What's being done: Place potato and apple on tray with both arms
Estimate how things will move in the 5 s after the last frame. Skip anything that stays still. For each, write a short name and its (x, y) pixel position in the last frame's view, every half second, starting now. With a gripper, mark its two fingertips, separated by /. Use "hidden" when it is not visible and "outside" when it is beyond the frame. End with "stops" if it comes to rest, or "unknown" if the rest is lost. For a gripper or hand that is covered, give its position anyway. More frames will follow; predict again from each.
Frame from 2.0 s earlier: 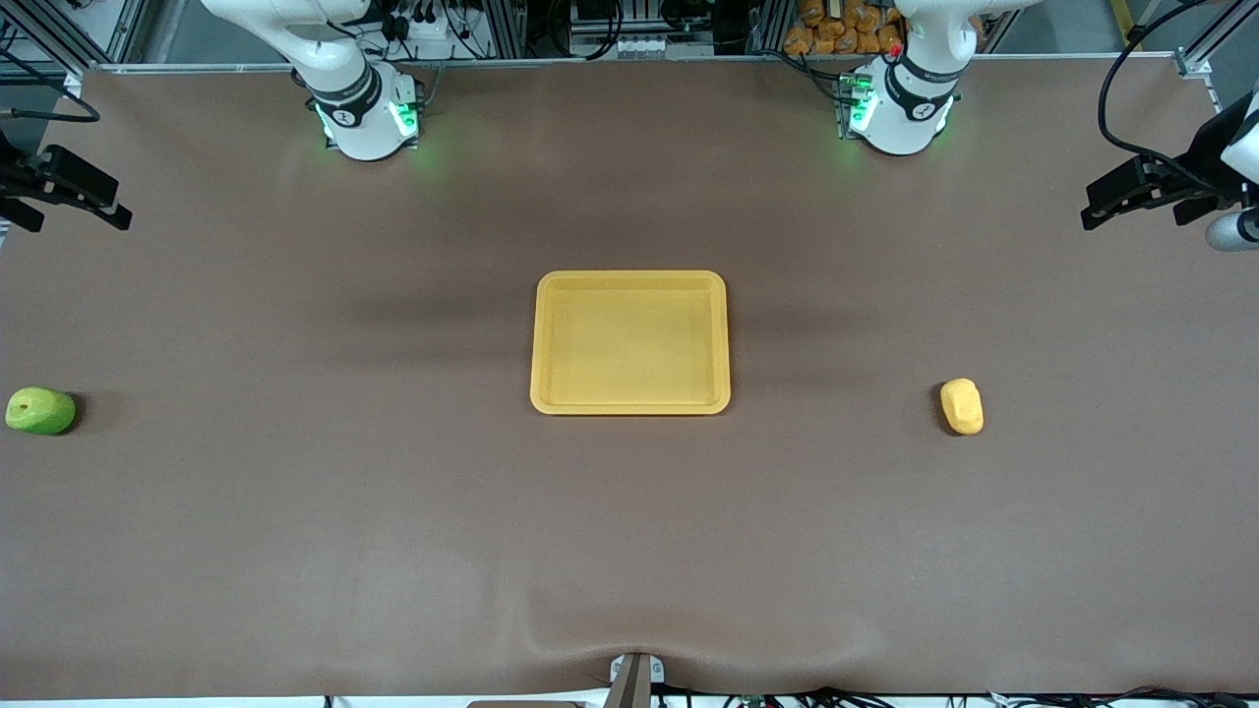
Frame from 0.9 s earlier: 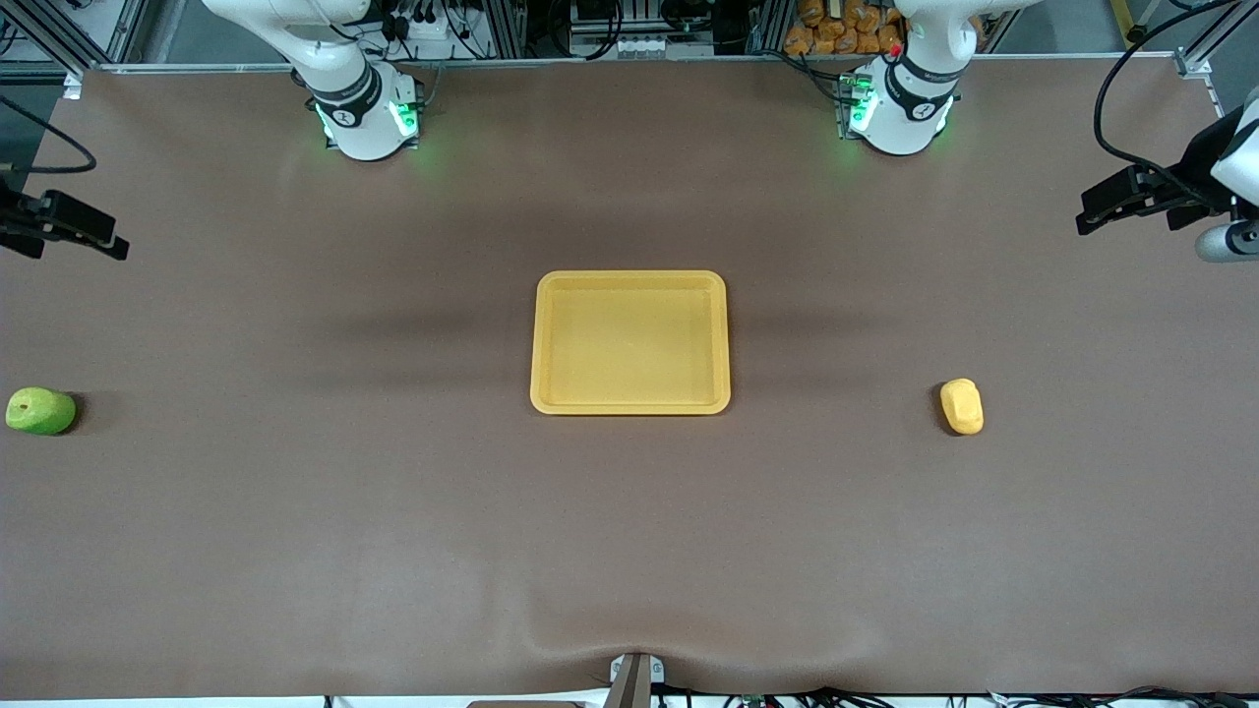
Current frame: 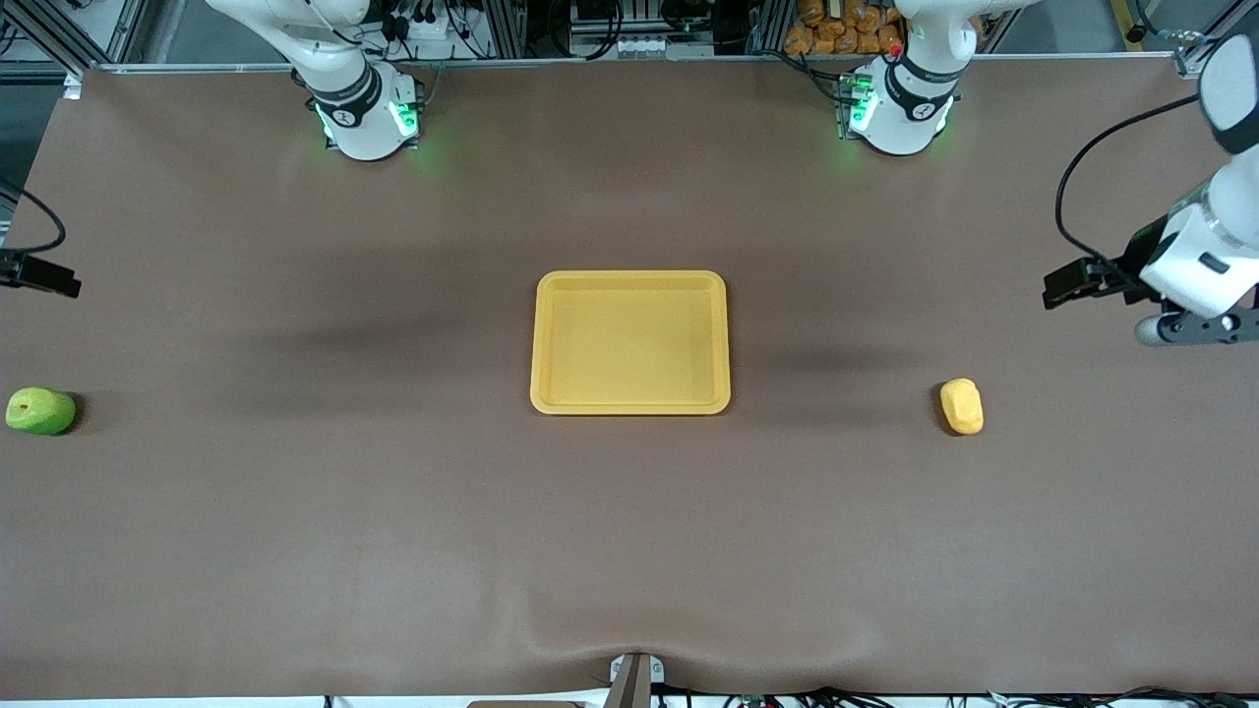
yellow potato: (962, 405) (962, 405) (962, 405) (962, 405) (962, 405) (962, 405) (962, 405) (962, 405) (962, 405) (956, 406) (932, 402)
robot's left gripper: (1055, 307)/(1130, 300) (1019, 353)/(1087, 349) (1000, 378)/(1061, 373) (1002, 396)/(1057, 386) (984, 403)/(1036, 390) (964, 410)/(1013, 398) (953, 410)/(999, 399) (949, 410)/(990, 401) (955, 409)/(981, 404) (951, 411)/(977, 406) (924, 404)/(952, 400)
robot's right gripper: outside/(74, 290) outside/(55, 332) outside/(35, 357) outside/(11, 376) outside/(9, 386) outside/(10, 401) outside/(22, 408) outside/(40, 406) outside/(48, 407) (12, 413)/(61, 410) (21, 414)/(68, 407)

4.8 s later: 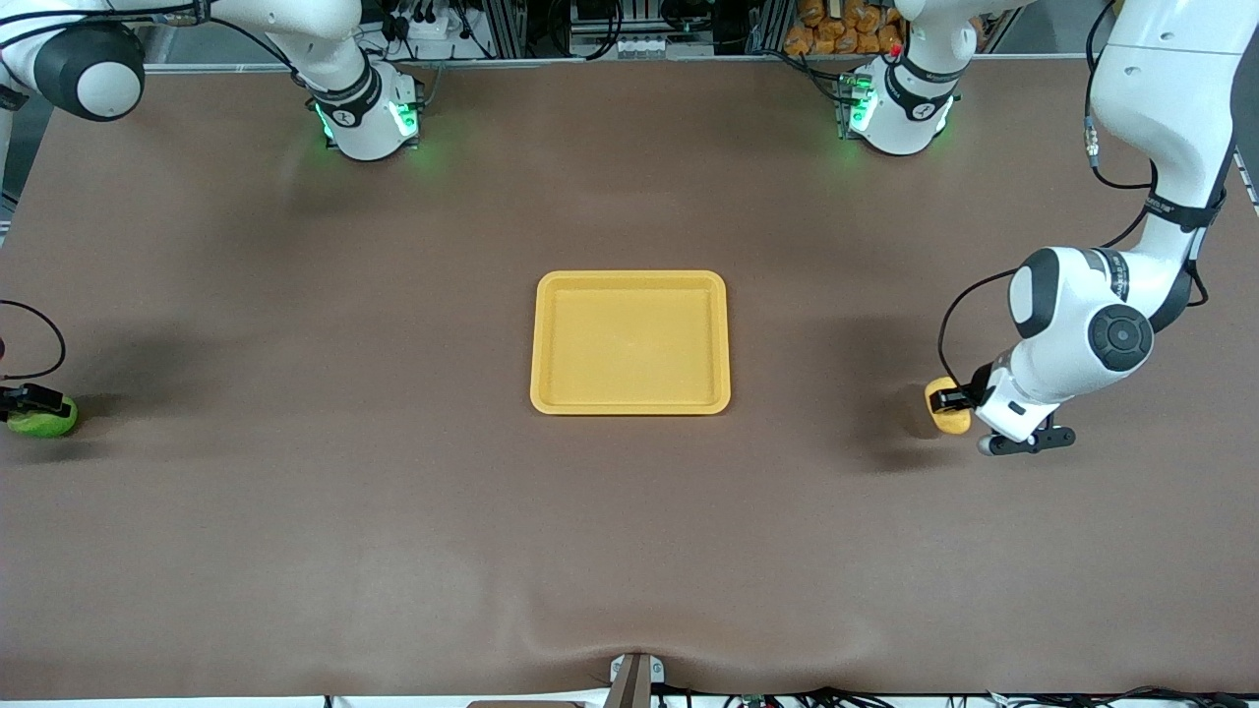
green apple: (41, 411) (41, 403) (31, 394) (30, 378) (43, 363) (67, 353) (110, 343) (168, 332) (226, 321) (293, 320) (363, 321)
yellow potato: (948, 405) (907, 397) (842, 383) hidden hidden hidden hidden hidden (694, 354) stops
robot's left gripper: (940, 408)/(967, 404) (901, 398)/(929, 396) (835, 385)/(864, 386) (754, 366)/(783, 366) (701, 363)/(730, 364) (682, 349)/(710, 351) (684, 354)/(711, 354) (672, 360)/(723, 358) (733, 380)/(792, 371) (850, 400)/(917, 386) (922, 381)/(994, 359)
robot's right gripper: (13, 416)/(62, 411) (13, 412)/(59, 402) (0, 401)/(46, 387) (6, 389)/(50, 372) (8, 376)/(57, 360) (41, 360)/(92, 348) (81, 349)/(135, 341) (139, 333)/(194, 331) (198, 320)/(252, 323) (260, 314)/(315, 322) (343, 317)/(394, 332)

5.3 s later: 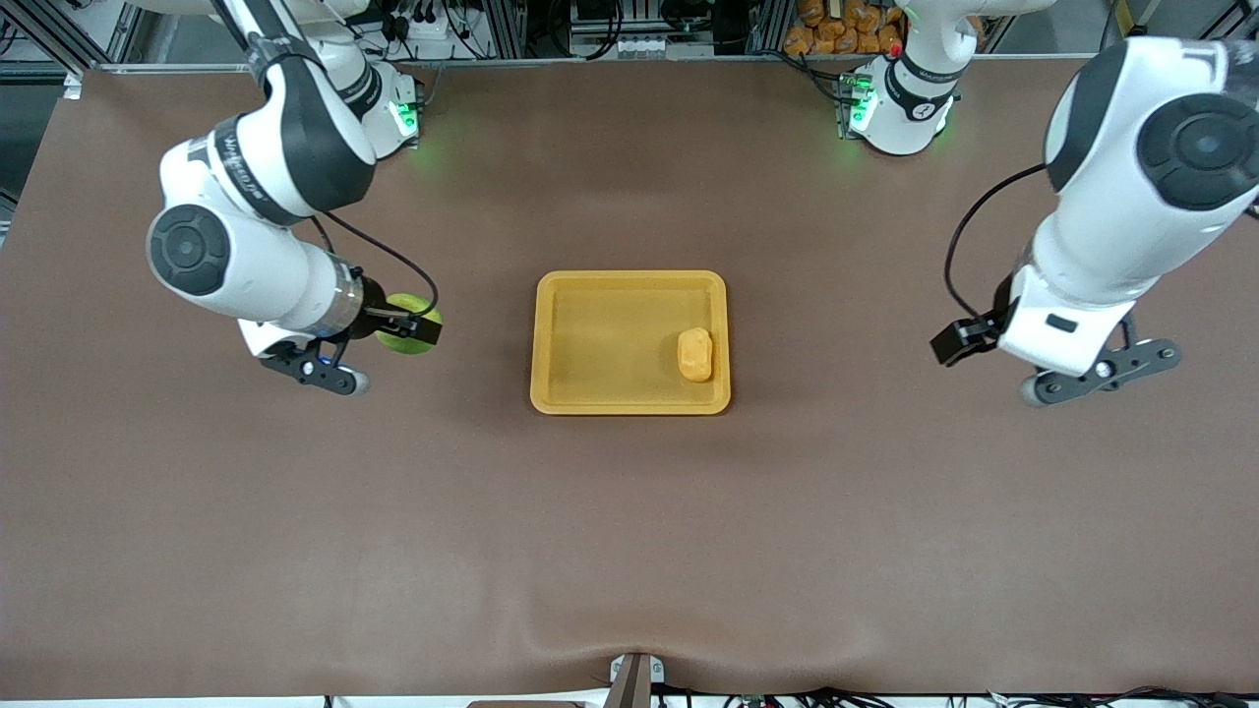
green apple: (407, 323) (452, 324) (495, 326) (535, 330) (553, 336) (560, 338) stops
robot's left gripper: (959, 359)/(1033, 334) (1035, 317)/(1119, 298) (1064, 272)/(1148, 256) (1055, 226)/(1141, 215) (1058, 205)/(1145, 195) (1055, 197)/(1139, 188) stops
robot's right gripper: (384, 317)/(433, 333) (430, 319)/(477, 336) (477, 318)/(522, 333) (512, 320)/(556, 335) (526, 328)/(569, 342) (538, 330)/(580, 345) (541, 332)/(583, 348) (534, 334)/(581, 352) (490, 331)/(540, 357) (416, 305)/(467, 342) (349, 293)/(405, 333)

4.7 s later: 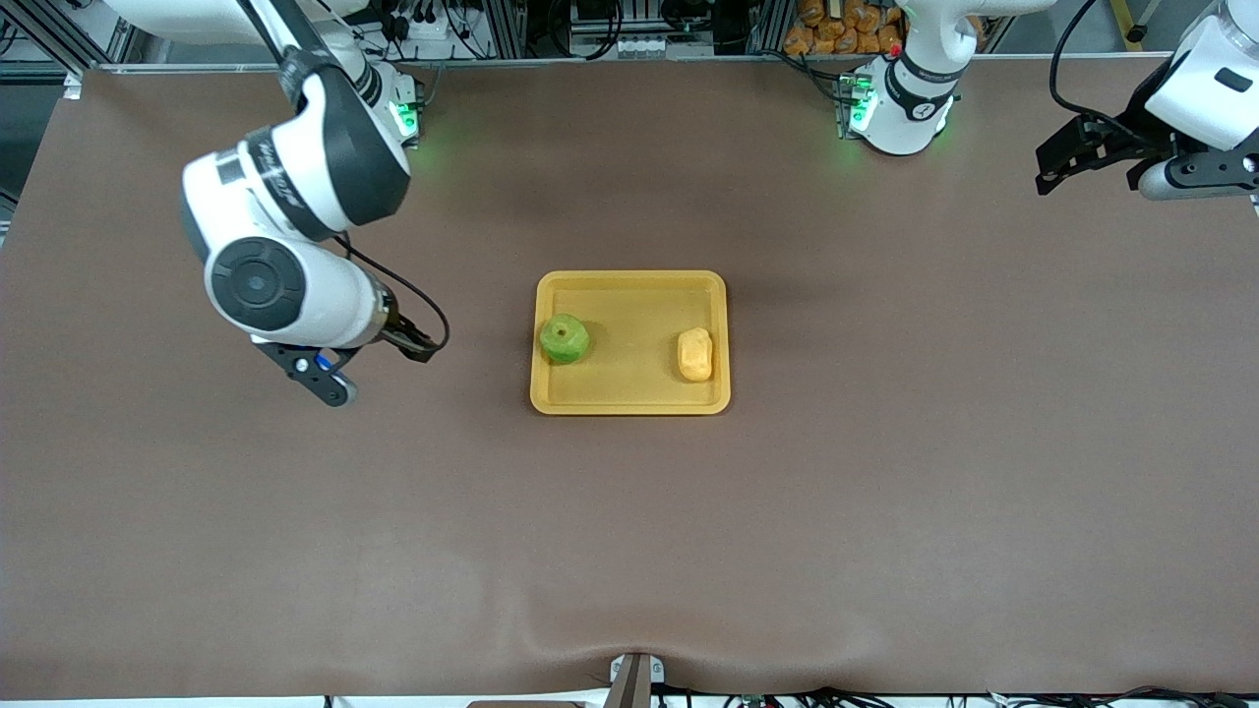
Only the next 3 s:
robot's right gripper: (373, 298)/(424, 339) (313, 300)/(372, 337) (211, 313)/(279, 340) (104, 298)/(184, 310) (54, 258)/(140, 262) (35, 238)/(123, 238) (25, 241)/(114, 232)

